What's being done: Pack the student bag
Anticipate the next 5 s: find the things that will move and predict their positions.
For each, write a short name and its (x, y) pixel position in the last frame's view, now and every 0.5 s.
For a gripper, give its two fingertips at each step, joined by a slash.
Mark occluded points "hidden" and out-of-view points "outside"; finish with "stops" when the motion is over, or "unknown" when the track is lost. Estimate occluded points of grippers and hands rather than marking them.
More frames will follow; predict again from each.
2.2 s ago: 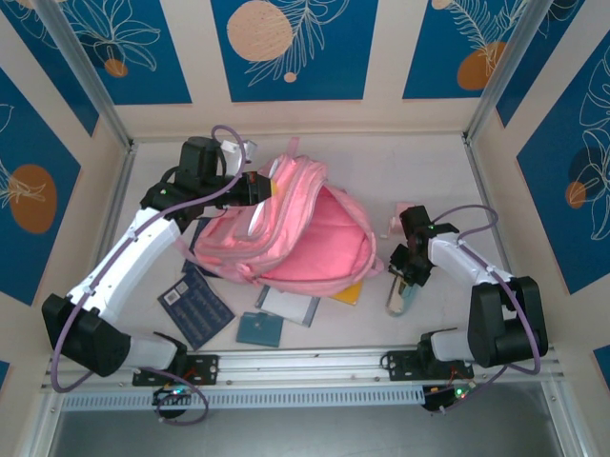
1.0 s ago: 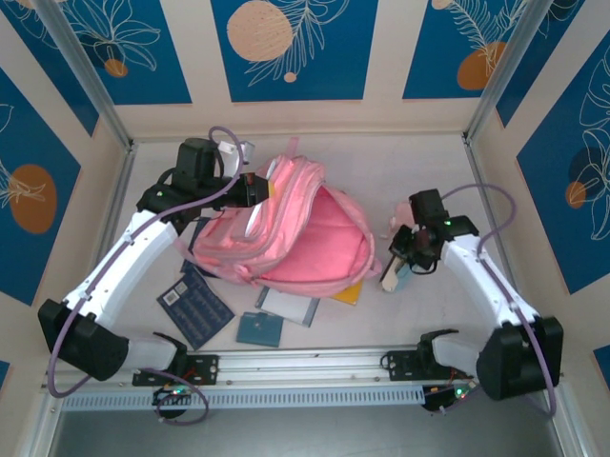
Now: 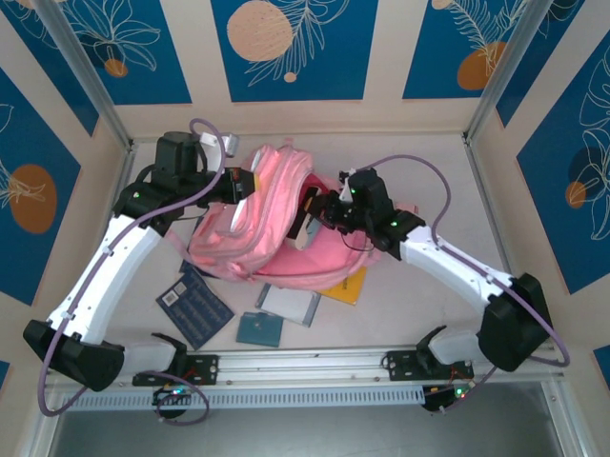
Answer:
pink pencil sharpener: (405, 219) (405, 219) (405, 219) (405, 219) (405, 219) (405, 219) (405, 219) (406, 218) (405, 214) (399, 196) (352, 211)
robot's left gripper: (256, 180)/(256, 180) (262, 172)/(262, 172) (260, 169)/(260, 169) (258, 172)/(258, 172) (266, 184)/(266, 184) (271, 191)/(271, 191) (273, 194)/(273, 194) (273, 194)/(273, 194) (273, 194)/(273, 194) (271, 193)/(271, 193) (260, 184)/(260, 184)
robot's right gripper: (307, 207)/(308, 208) (264, 207)/(268, 210) (249, 194)/(264, 209) (274, 197)/(290, 203) (347, 205)/(370, 210) (380, 210)/(413, 221) (397, 207)/(428, 220) (395, 212)/(420, 223) (399, 213)/(417, 221) (400, 190)/(418, 201) (352, 209)/(369, 213)

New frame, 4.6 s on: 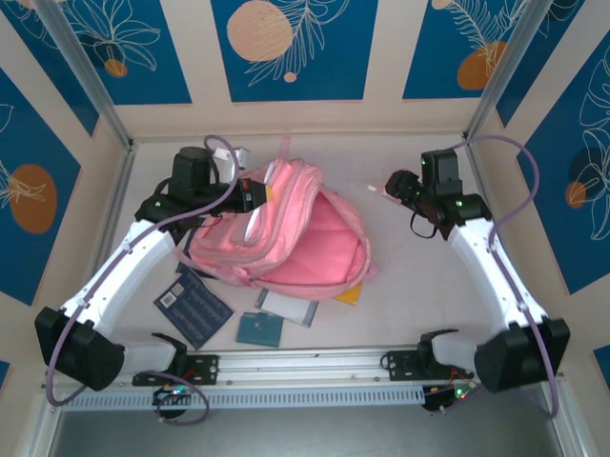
pink backpack: (279, 228) (276, 224) (284, 213) (285, 212) (287, 211) (288, 209) (286, 202) (283, 191) (282, 191) (282, 197) (282, 204)
pink pencil sharpener: (397, 191) (340, 216) (314, 233) hidden hidden hidden hidden hidden hidden hidden hidden
robot's left gripper: (269, 192)/(269, 192) (258, 182)/(258, 182) (265, 166)/(265, 166) (269, 168)/(269, 168) (274, 163)/(274, 163) (274, 162)/(274, 162) (272, 164)/(272, 164) (264, 144)/(264, 144) (257, 120)/(257, 120) (290, 168)/(290, 168) (287, 177)/(287, 177)
robot's right gripper: (394, 184)/(412, 194) (342, 218)/(358, 221) (314, 235)/(332, 235) (304, 195)/(317, 205) (288, 178)/(298, 193) (274, 167)/(290, 191) (291, 178)/(316, 189) (329, 211)/(351, 210) (324, 242)/(344, 233) (279, 309)/(291, 286) (263, 326)/(270, 306)

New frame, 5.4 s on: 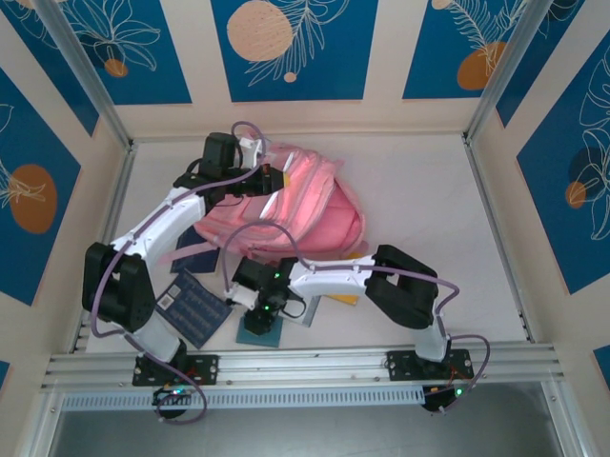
teal wallet: (259, 329) (263, 320) (264, 316) (267, 322) (270, 323) (276, 301) (304, 269) (332, 244) (333, 227) (306, 222) hidden
white and grey notepad: (288, 302) (292, 295) (294, 292) stops
robot's left gripper: (287, 181)/(287, 181) (285, 178)/(285, 178) (284, 178)/(284, 178) (284, 178)/(284, 178) (284, 179)/(284, 179) (284, 179)/(284, 179) (284, 179)/(284, 179) (282, 176)/(282, 176) (270, 170)/(270, 170) stops
robot's right gripper: (253, 330)/(255, 325) (257, 318)/(258, 314) (263, 321)/(268, 308) (264, 332)/(269, 318) (266, 322)/(266, 322) (275, 301)/(275, 300) (310, 271)/(310, 270) (351, 241)/(351, 241) (340, 229)/(340, 229) (304, 220)/(304, 220) (296, 216)/(296, 216)

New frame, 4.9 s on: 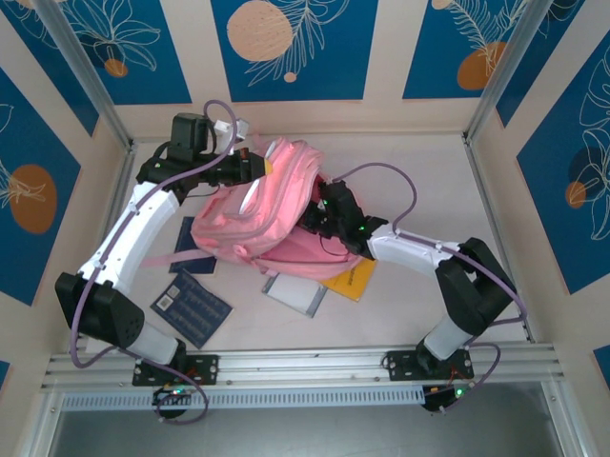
robot's left gripper: (269, 168)/(269, 168) (269, 167)/(269, 167) (269, 167)/(269, 167) (269, 167)/(269, 167) (272, 171)/(272, 171) (302, 196)/(302, 196) (284, 211)/(297, 210) (267, 284)/(279, 284) (267, 288)/(280, 289) (271, 288)/(284, 290) (280, 308)/(293, 313)
robot's right gripper: (294, 214)/(294, 214) (292, 217)/(292, 217) (270, 213)/(280, 218) (288, 205)/(297, 209) (327, 240)/(337, 239) (327, 262)/(336, 260) (327, 272)/(336, 270) (317, 295)/(325, 292) (318, 299)/(326, 296) (322, 304)/(329, 302) (334, 303)/(342, 302)

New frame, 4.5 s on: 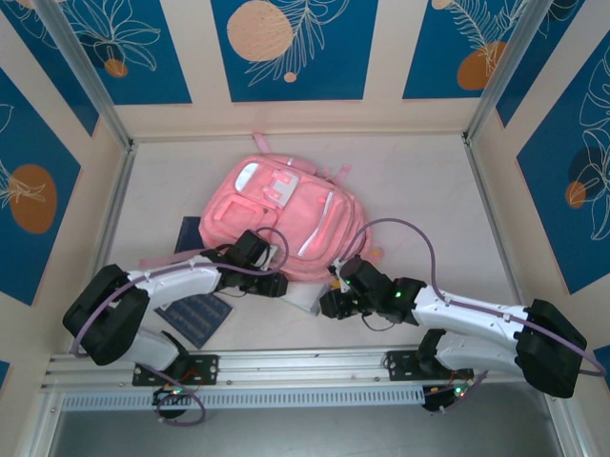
white and grey notepad: (299, 290) (304, 294) (308, 298) (313, 301) (318, 304) (319, 306) (318, 305) (314, 305) (311, 303) stops
robot's left gripper: (271, 288)/(284, 290) (280, 308)/(293, 313) (274, 303)/(291, 309) (284, 301)/(298, 306) (289, 317)/(302, 323) (288, 314)/(301, 319) (287, 310)/(301, 313) (285, 310)/(299, 310) (281, 308)/(294, 306) (282, 304)/(293, 301) (283, 302)/(294, 299)
robot's right gripper: (322, 304)/(329, 302) (334, 303)/(342, 302) (337, 307)/(345, 307) (337, 305)/(345, 305) (342, 301)/(352, 302) (346, 292)/(354, 293) (338, 305)/(345, 306) (336, 306)/(342, 307) (331, 306)/(337, 307) stops

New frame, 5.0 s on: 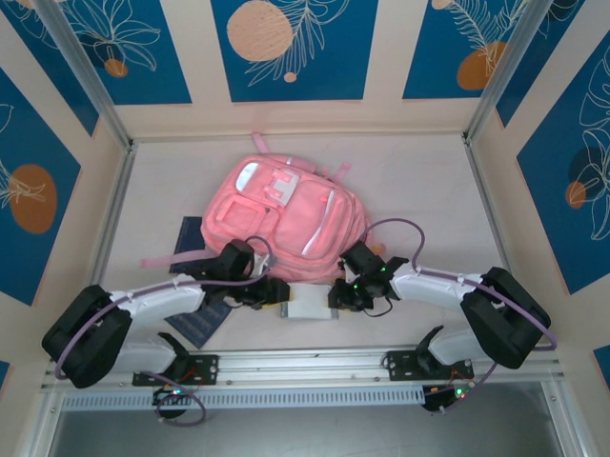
white and grey notepad: (310, 301) (314, 298) (317, 295) (314, 295) (310, 294) (305, 285) (300, 255) (301, 242) (305, 235) (327, 228) (377, 230)
robot's left gripper: (283, 302)/(294, 299) (286, 301)/(295, 297) (299, 290)/(306, 287) (309, 286)/(316, 284) (300, 297)/(310, 295) (294, 294)/(297, 294) (286, 259)/(288, 259) (289, 244)/(290, 245) (290, 244)/(291, 244) (284, 244)/(294, 242) (292, 221)/(310, 221)
robot's right gripper: (331, 306)/(337, 307) (333, 305)/(339, 306) (333, 305)/(339, 306) (331, 307)/(337, 308) (330, 307)/(337, 308) (338, 300)/(349, 301) (323, 252)/(342, 254) (320, 239)/(327, 245) (319, 242)/(319, 243) (340, 231)/(341, 232) (383, 238)/(386, 239)

